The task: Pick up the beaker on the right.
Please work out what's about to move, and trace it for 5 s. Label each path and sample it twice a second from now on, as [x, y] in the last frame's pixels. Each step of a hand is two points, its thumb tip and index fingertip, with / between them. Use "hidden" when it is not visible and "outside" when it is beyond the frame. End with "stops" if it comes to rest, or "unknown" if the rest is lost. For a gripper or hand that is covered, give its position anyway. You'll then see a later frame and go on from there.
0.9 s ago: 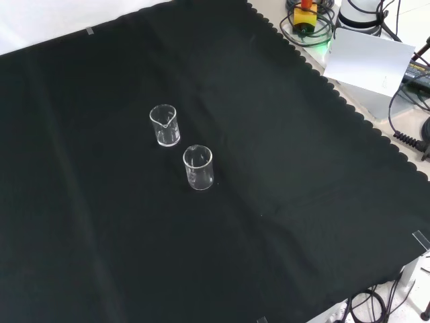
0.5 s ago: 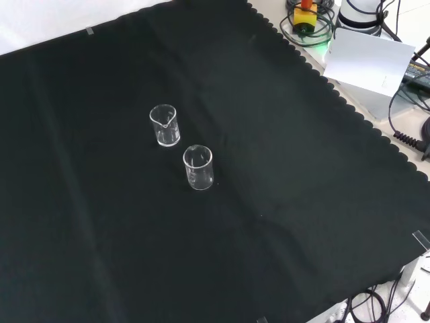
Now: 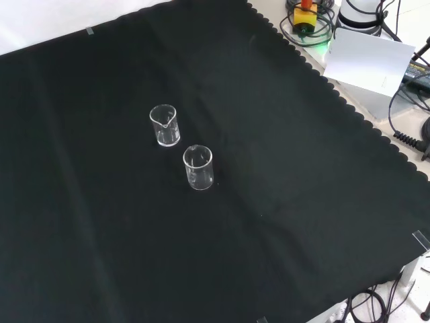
white and black robot hand: outside outside outside [185, 28]/[137, 15] [182, 45]/[134, 36] [178, 66]/[129, 61] [177, 84]/[129, 82] [181, 94]/[134, 97] [184, 100]/[137, 105] [186, 106]/[139, 112] [185, 110]/[138, 116]

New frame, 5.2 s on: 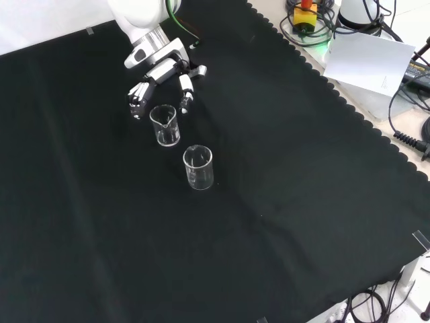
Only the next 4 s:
white and black robot hand: [183, 111]/[137, 117] [183, 114]/[138, 120] [183, 117]/[139, 123] [182, 120]/[139, 125] [182, 121]/[139, 128] [182, 123]/[141, 130] [183, 125]/[144, 132] [184, 126]/[147, 133] [185, 123]/[153, 127]

